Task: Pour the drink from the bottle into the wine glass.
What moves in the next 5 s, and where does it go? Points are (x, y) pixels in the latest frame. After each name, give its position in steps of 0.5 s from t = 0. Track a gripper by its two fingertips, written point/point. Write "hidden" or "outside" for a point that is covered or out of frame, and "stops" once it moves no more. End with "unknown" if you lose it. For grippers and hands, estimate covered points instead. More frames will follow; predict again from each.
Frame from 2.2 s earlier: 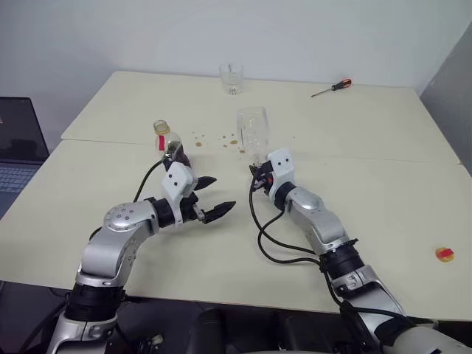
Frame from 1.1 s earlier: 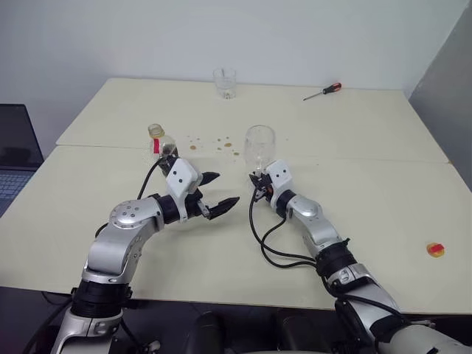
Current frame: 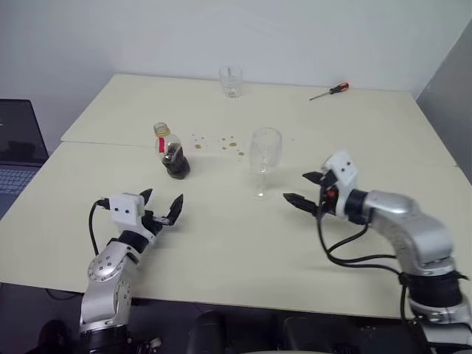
plastic cola bottle: (172, 152) (172, 152) (173, 150) (173, 150) (178, 149) (197, 137) (219, 121) (233, 117) (238, 118) stops
left gripper: (153, 188)/(183, 194) (142, 170)/(173, 175) (150, 156)/(181, 161) (162, 150)/(192, 156) (170, 148)/(199, 153) (192, 131)/(212, 140) (216, 110)/(230, 128) (232, 103)/(240, 125) (238, 103)/(240, 126) (239, 100)/(240, 125) (240, 99)/(239, 125)
right gripper: (283, 194)/(302, 175) (268, 145)/(288, 118) (261, 151)/(282, 125) (262, 146)/(283, 121) (266, 145)/(289, 120) (281, 161)/(306, 136) (296, 176)/(324, 152) (299, 185)/(328, 159) (296, 189)/(324, 164) stops

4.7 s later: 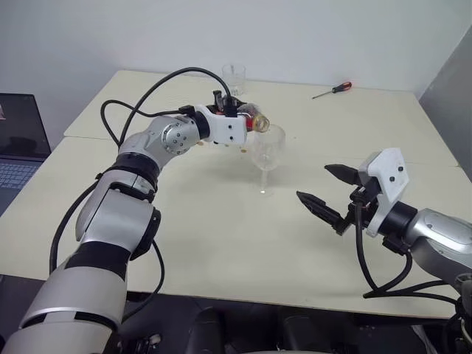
plastic cola bottle: (240, 117) (239, 114) (236, 108) (237, 104) (238, 100) (239, 97) (238, 95) (237, 90) (197, 99) (167, 130) (164, 147)
left gripper: (239, 101)/(240, 126) (240, 98)/(237, 124) (239, 91)/(234, 117) (241, 87)/(233, 113) (242, 83)/(233, 109) (243, 81)/(233, 107) (242, 79)/(232, 105) (234, 76)/(235, 100) (186, 94)/(204, 105) (155, 129)/(178, 130) (153, 146)/(183, 149)
right gripper: (296, 192)/(324, 167) (296, 192)/(324, 167) (295, 192)/(323, 167) (294, 191)/(322, 165) (303, 184)/(335, 158) (309, 177)/(343, 152) (308, 178)/(341, 152) (306, 177)/(338, 149) (291, 160)/(321, 124) (274, 162)/(298, 121) (268, 174)/(288, 135)

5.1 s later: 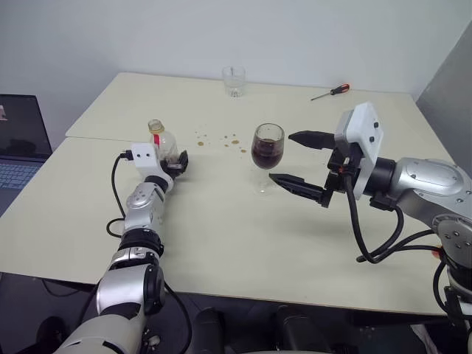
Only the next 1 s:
left gripper: (153, 148)/(186, 150) (141, 143)/(173, 144) (154, 106)/(182, 120)
right gripper: (268, 175)/(288, 136) (268, 173)/(287, 136) (283, 167)/(299, 133)

